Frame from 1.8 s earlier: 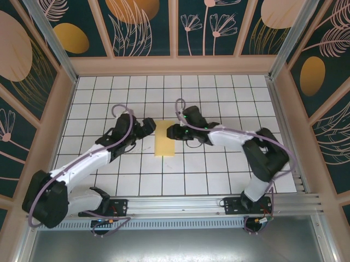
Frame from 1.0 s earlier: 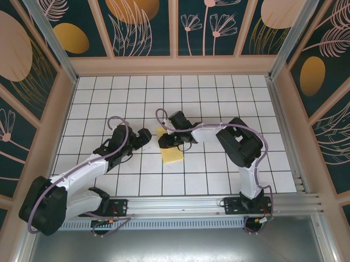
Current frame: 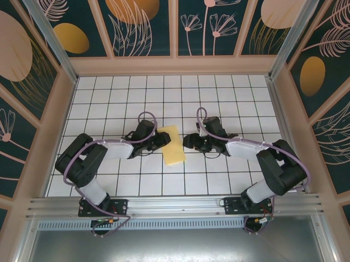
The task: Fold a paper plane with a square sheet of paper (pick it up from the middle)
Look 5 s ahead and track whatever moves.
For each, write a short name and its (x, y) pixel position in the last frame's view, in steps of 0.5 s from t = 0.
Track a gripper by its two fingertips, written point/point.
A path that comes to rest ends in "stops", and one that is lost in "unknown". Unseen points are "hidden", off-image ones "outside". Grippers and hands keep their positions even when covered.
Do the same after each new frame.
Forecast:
robot's left gripper: (164, 142)/(170, 139) (164, 143)/(169, 140) (164, 143)/(169, 140) (164, 143)/(169, 140) (164, 143)/(169, 140) (164, 143)/(169, 140) (162, 133)/(167, 131) (161, 137)/(162, 137) stops
robot's right gripper: (183, 143)/(191, 146) (182, 149)/(188, 151) (179, 153)/(184, 155) (180, 156)/(184, 158) (180, 156)/(182, 157) (177, 151)/(177, 152) (173, 149)/(174, 149) (172, 147)/(172, 147) (171, 146)/(171, 147) stops

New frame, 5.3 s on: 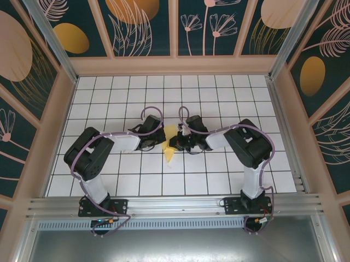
robot's left gripper: (162, 137)/(163, 137) (162, 137)/(163, 137) (162, 137)/(163, 137) (159, 138)/(161, 137) (151, 135)/(156, 133) (154, 139)/(157, 137) (163, 143)/(163, 143) (163, 144)/(164, 144) (163, 145)/(163, 145) (163, 144)/(164, 144) (163, 142)/(164, 141)
robot's right gripper: (168, 146)/(168, 146) (168, 147)/(168, 147) (168, 146)/(168, 147) (168, 146)/(168, 146) (165, 144)/(168, 146) (167, 145)/(168, 146) (168, 146)/(168, 146) (168, 146)/(168, 146) (171, 142)/(172, 142) (175, 144)/(176, 144) (175, 144)/(176, 144)

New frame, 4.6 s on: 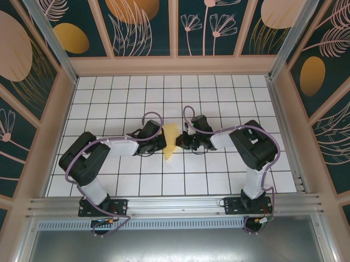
yellow paper sheet: (169, 139) (169, 139) (169, 139) (169, 139) (169, 140) (168, 140) (172, 140) (179, 141) stops
robot's left gripper: (163, 144)/(164, 144) (164, 141)/(166, 140) (172, 147)/(174, 146) (169, 153)/(171, 152) (169, 155)/(170, 154) (167, 160)/(168, 160) (168, 155)/(169, 155) (178, 152)/(178, 152) (180, 158)/(180, 158) (178, 157)/(179, 156) (176, 159)/(176, 159)
robot's right gripper: (175, 144)/(176, 144) (175, 144)/(176, 144) (175, 144)/(176, 144) (175, 144)/(176, 144) (175, 144)/(176, 144) (175, 144)/(176, 144) (177, 144)/(178, 144) (186, 145)/(186, 145) stops

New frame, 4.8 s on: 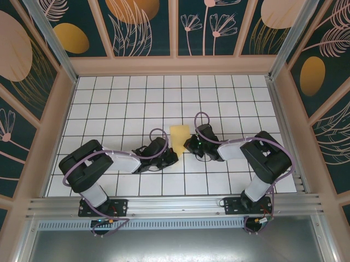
robot's left gripper: (177, 159)/(177, 159) (175, 160)/(176, 160) (175, 160)/(176, 160) (175, 157)/(175, 157) (175, 158)/(175, 158) (174, 158)/(174, 158) (174, 158)/(174, 158) (174, 158)/(174, 158) (172, 151)/(175, 151) (174, 146)/(175, 146) (172, 148)/(173, 148)
robot's right gripper: (186, 145)/(186, 146) (185, 144)/(185, 144) (177, 148)/(178, 149) (178, 152)/(178, 152) (180, 150)/(180, 150) (195, 138)/(195, 138) (181, 148)/(181, 148) (186, 141)/(187, 141) (194, 132)/(196, 133) (190, 139)/(194, 141) (187, 143)/(191, 145)

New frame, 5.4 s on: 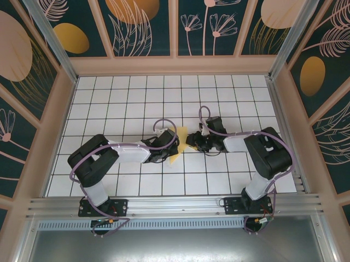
yellow paper sheet: (178, 143) (178, 143) (177, 143) (178, 141) (181, 136) (184, 132) (184, 133) stops
robot's left gripper: (172, 148)/(173, 148) (172, 148)/(173, 148) (172, 148)/(174, 148) (167, 146)/(175, 144) (158, 141)/(174, 139) (163, 134)/(178, 140) (167, 134)/(180, 144) (173, 136)/(182, 144) (176, 137)/(181, 141) (176, 138)/(183, 144) (176, 140)/(181, 145)
robot's right gripper: (185, 142)/(189, 145) (184, 141)/(188, 144) (181, 141)/(183, 143) (183, 143)/(183, 143) (187, 136)/(187, 136) stops

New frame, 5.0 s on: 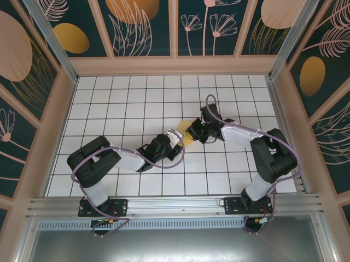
yellow paper sheet: (185, 135) (186, 135) (186, 138) (185, 141) (184, 143) stops
robot's left gripper: (176, 140)/(181, 145) (177, 142)/(179, 143) (179, 146)/(179, 146) (180, 148)/(181, 148) (178, 150)/(178, 150) (177, 149)/(178, 149) (177, 150)/(178, 150) (175, 149)/(179, 149) (177, 149)/(181, 149) (179, 149)/(181, 149) (175, 146)/(179, 145)
robot's right gripper: (187, 133)/(188, 134) (188, 128)/(193, 134) (192, 130)/(198, 134) (187, 139)/(191, 141) (185, 140)/(188, 142) (184, 141)/(188, 143) (182, 139)/(187, 142) stops

